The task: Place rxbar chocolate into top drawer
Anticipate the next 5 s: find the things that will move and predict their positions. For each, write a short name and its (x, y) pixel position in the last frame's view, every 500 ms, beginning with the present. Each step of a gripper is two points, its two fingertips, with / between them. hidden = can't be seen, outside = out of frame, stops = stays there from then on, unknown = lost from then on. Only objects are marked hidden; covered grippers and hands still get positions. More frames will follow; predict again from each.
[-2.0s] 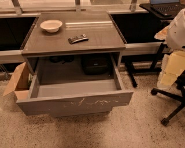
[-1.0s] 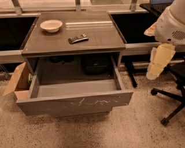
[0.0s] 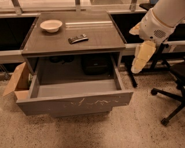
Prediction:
robot gripper: (134, 71)/(130, 32) (123, 63)/(119, 26) (112, 54)/(110, 20) (103, 49)/(105, 19) (100, 48)/(103, 19) (94, 44)/(99, 17) (89, 42)/(95, 16) (83, 44)/(88, 19) (78, 45)/(81, 21) (75, 44)/(81, 21) (72, 43)/(80, 20)

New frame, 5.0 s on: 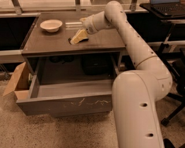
black rxbar chocolate bar: (78, 39) (78, 39) (78, 39) (78, 39) (78, 39) (78, 39) (78, 39) (78, 41) (77, 42) (76, 41) (74, 35)
robot gripper: (72, 43)/(80, 20) (72, 46)/(81, 24) (73, 47)/(81, 25) (72, 46)/(80, 24) (71, 46)/(79, 25) (70, 47)/(79, 27) (70, 48)/(79, 30) (70, 45)/(77, 33) (70, 44)/(75, 35) (70, 40)/(72, 35) (68, 32)/(68, 29)

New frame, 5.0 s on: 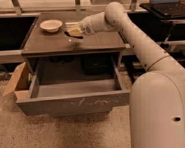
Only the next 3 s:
black rxbar chocolate bar: (74, 35) (73, 36) (73, 39) (70, 51) (70, 68) (72, 76) (73, 88)
robot gripper: (68, 32)/(68, 29) (68, 33)/(68, 30) (67, 36)/(67, 33) (65, 48)/(65, 46) (65, 65)/(65, 63) (67, 70)/(69, 66) (68, 74)/(71, 67)

